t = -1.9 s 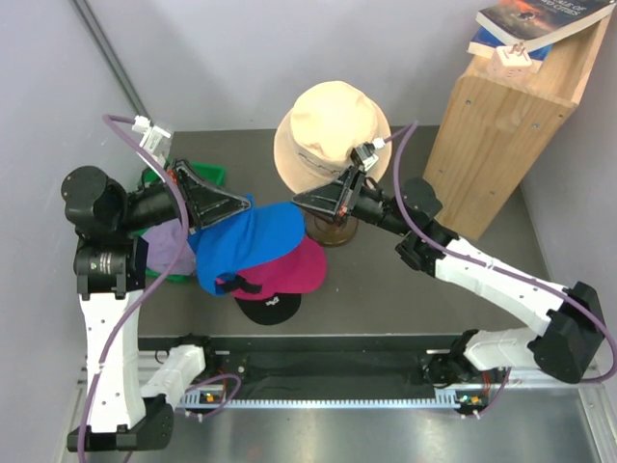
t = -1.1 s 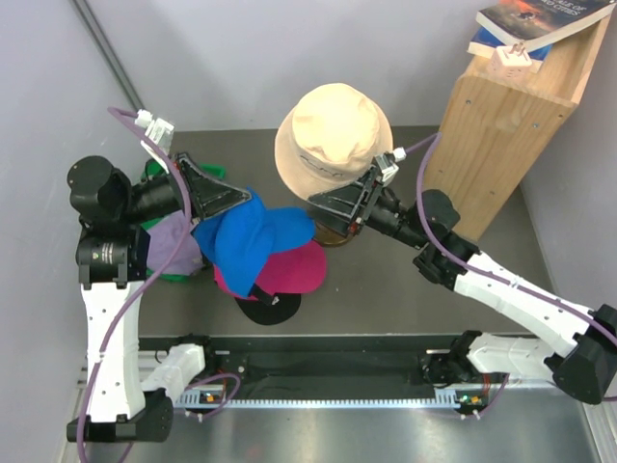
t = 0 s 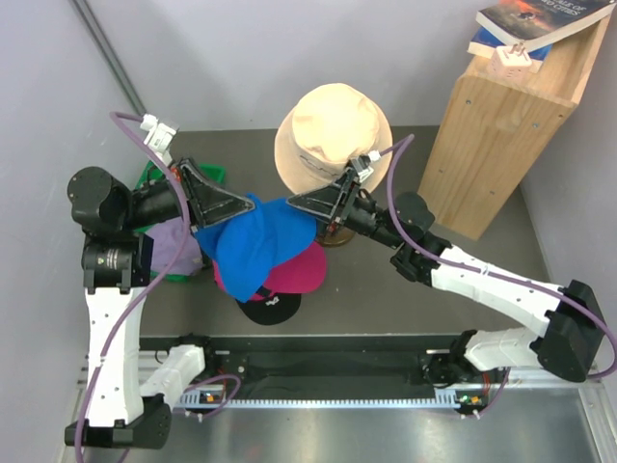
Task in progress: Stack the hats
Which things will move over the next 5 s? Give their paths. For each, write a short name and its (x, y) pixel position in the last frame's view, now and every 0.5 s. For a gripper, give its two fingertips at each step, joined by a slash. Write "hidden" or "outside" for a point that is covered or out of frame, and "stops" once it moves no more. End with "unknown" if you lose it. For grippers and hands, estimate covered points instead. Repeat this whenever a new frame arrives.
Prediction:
blue cap: (254, 244) (272, 235) (245, 233) (232, 239) (254, 254) (265, 252) (274, 258) stops
robot's left gripper: (254, 202)/(254, 202) (255, 191)/(258, 199) (139, 139)/(178, 123) (89, 160)/(129, 132) (117, 163)/(155, 139) (142, 178)/(179, 159) (160, 217)/(194, 198) (153, 230)/(187, 211) (148, 254)/(179, 236) (149, 250)/(170, 235) (153, 235)/(154, 234)
robot's right gripper: (287, 201)/(285, 212) (291, 206)/(291, 206) (307, 185)/(307, 185) (245, 212)/(245, 212) (278, 223)/(278, 223) (300, 229)/(300, 229) (309, 238)/(309, 238) (316, 250)/(341, 249) (338, 233)/(367, 235) (362, 213)/(391, 217) (359, 212)/(387, 215)

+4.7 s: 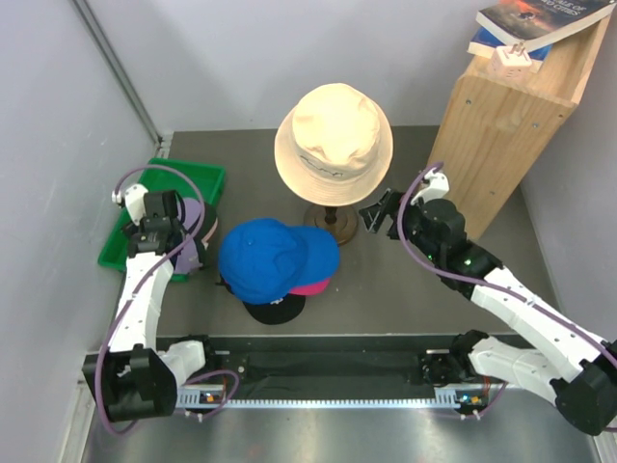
purple LA cap: (170, 239) (161, 238) (135, 225) (146, 195) (192, 173) (219, 186) (236, 196) (243, 214) (250, 226) (255, 226) (258, 224)
robot's left gripper: (147, 248)/(166, 233) (147, 231)/(147, 231) (119, 194)/(119, 194) (122, 164)/(122, 164) (180, 134)/(180, 134) (208, 146)/(208, 146) (224, 159)/(224, 159) (236, 166)/(236, 166) (244, 185)/(244, 185) (245, 184)/(245, 184) (248, 179)/(248, 179)
robot's right gripper: (362, 210)/(391, 213) (358, 212)/(385, 214) (356, 212)/(384, 214) (357, 202)/(384, 205) (345, 179)/(359, 189) (313, 182)/(316, 199) (294, 187)/(292, 208) (290, 200)/(289, 222) (302, 198)/(296, 222) (314, 215)/(309, 241) (309, 213)/(304, 241)

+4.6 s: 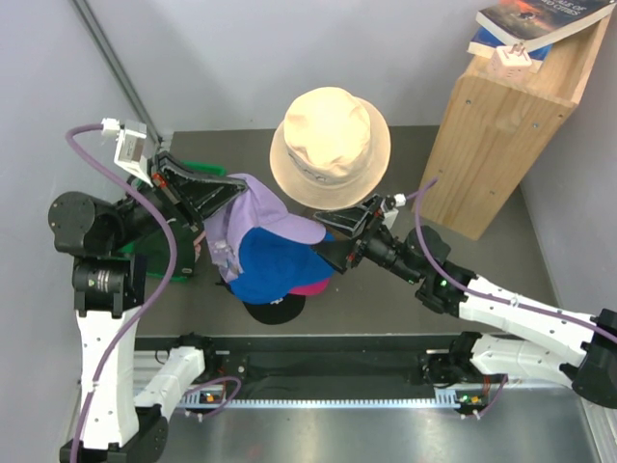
blue cap: (276, 259) (276, 259) (276, 259) (276, 259) (276, 259) (276, 259) (276, 259) (276, 259) (278, 259) (285, 258) (288, 258)
purple LA cap: (255, 222) (259, 225) (269, 223) (266, 220) (250, 216) (236, 218) (245, 236) (264, 254) (273, 256) (282, 256) (286, 256)
robot's left gripper: (246, 180)/(246, 180) (250, 182)/(250, 182) (256, 196)/(256, 196) (238, 177)/(255, 193) (125, 168)/(162, 146) (115, 172)/(151, 146) (130, 169)/(165, 144) (138, 172)/(174, 151) (143, 178)/(180, 159) (151, 188)/(186, 169) (158, 212)/(193, 194)
robot's right gripper: (315, 216)/(310, 242) (306, 212)/(301, 239) (304, 215)/(301, 224) (311, 217)/(311, 217) (295, 191)/(295, 191) (257, 211)/(257, 211) (267, 229)/(267, 229) (287, 250)/(287, 250) (300, 257)/(300, 257) (311, 260)/(311, 260) (321, 260)/(330, 264)

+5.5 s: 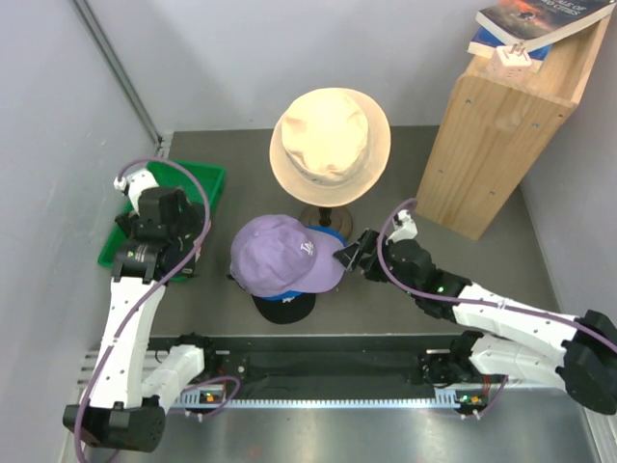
dark green NY cap: (171, 242) (169, 242) (166, 243) (125, 237) (162, 247) stops
light pink cap: (177, 243) (177, 243) (175, 244) (146, 237) hidden hidden hidden hidden hidden hidden hidden
robot's left gripper: (150, 237)/(186, 218) (136, 262)/(164, 245) (144, 251)/(149, 246) (125, 217)/(126, 216) (134, 225)/(149, 215) (139, 222)/(155, 212) (132, 232)/(148, 223) (133, 231)/(145, 225) (135, 240)/(147, 232) (147, 238)/(147, 238) (151, 236)/(158, 232)
robot's right gripper: (336, 253)/(358, 260) (368, 222)/(391, 234) (376, 204)/(400, 214) (379, 204)/(403, 214) (381, 201)/(405, 212) (386, 198)/(408, 209) (389, 197)/(411, 209) (388, 196)/(410, 209) (390, 195)/(411, 208) stops

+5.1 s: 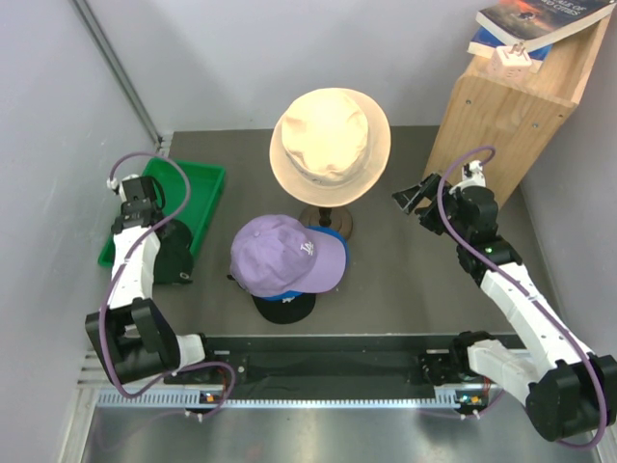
dark green NY cap: (160, 251) (158, 239) (150, 198) (156, 167) (199, 155) (233, 190) (252, 228) (258, 241) (262, 241) (267, 240) (274, 235)
robot's left gripper: (154, 236)/(158, 234) (152, 223)/(152, 223) (137, 194)/(137, 194) (132, 141)/(132, 141) (177, 124)/(177, 124) (211, 156)/(211, 156) (232, 193)/(232, 193) (238, 203)/(238, 203) (239, 200)/(239, 200) (246, 208)/(246, 208) (239, 208)/(249, 218)
robot's right gripper: (394, 195)/(416, 209) (394, 195)/(415, 209) (394, 195)/(415, 210) (395, 186)/(415, 201) (410, 158)/(423, 174) (361, 164)/(366, 177) (315, 180)/(317, 199) (307, 195)/(307, 218) (328, 203)/(327, 229) (304, 197)/(304, 221) (304, 214)/(304, 214)

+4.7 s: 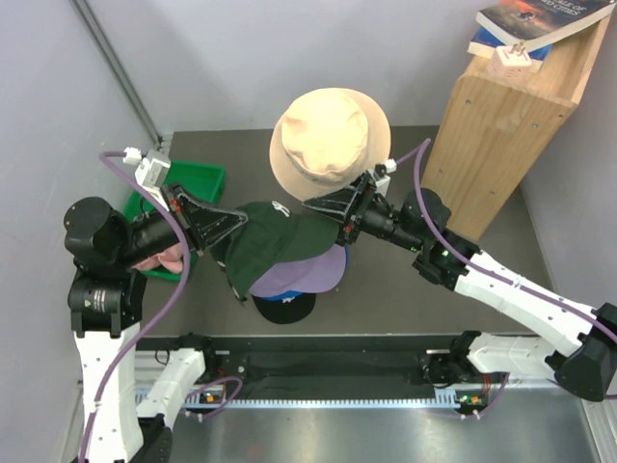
dark green NY cap: (270, 243) (278, 230) (264, 217) (260, 238) (275, 248) (285, 254) stops
light pink cap: (159, 245) (159, 245) (159, 245) (159, 245) (159, 245) (159, 245) (159, 245) (159, 245) (159, 245) (159, 239) (160, 232)
robot's left gripper: (246, 212)/(246, 212) (217, 188)/(244, 201) (175, 144)/(209, 136) (175, 141)/(209, 132) (177, 143)/(211, 135) (183, 156)/(217, 148) (185, 168)/(218, 159) (180, 177)/(214, 165) (156, 224)/(190, 205) (151, 266)/(177, 242) (160, 251)/(164, 247)
robot's right gripper: (303, 205)/(303, 218) (311, 217)/(311, 217) (296, 210)/(296, 210) (288, 230)/(288, 230) (305, 244)/(305, 244) (316, 250)/(316, 250) (325, 254)/(325, 255) (328, 254)/(344, 260) (368, 222)/(390, 232) (385, 199)/(406, 212) (384, 180)/(405, 190)

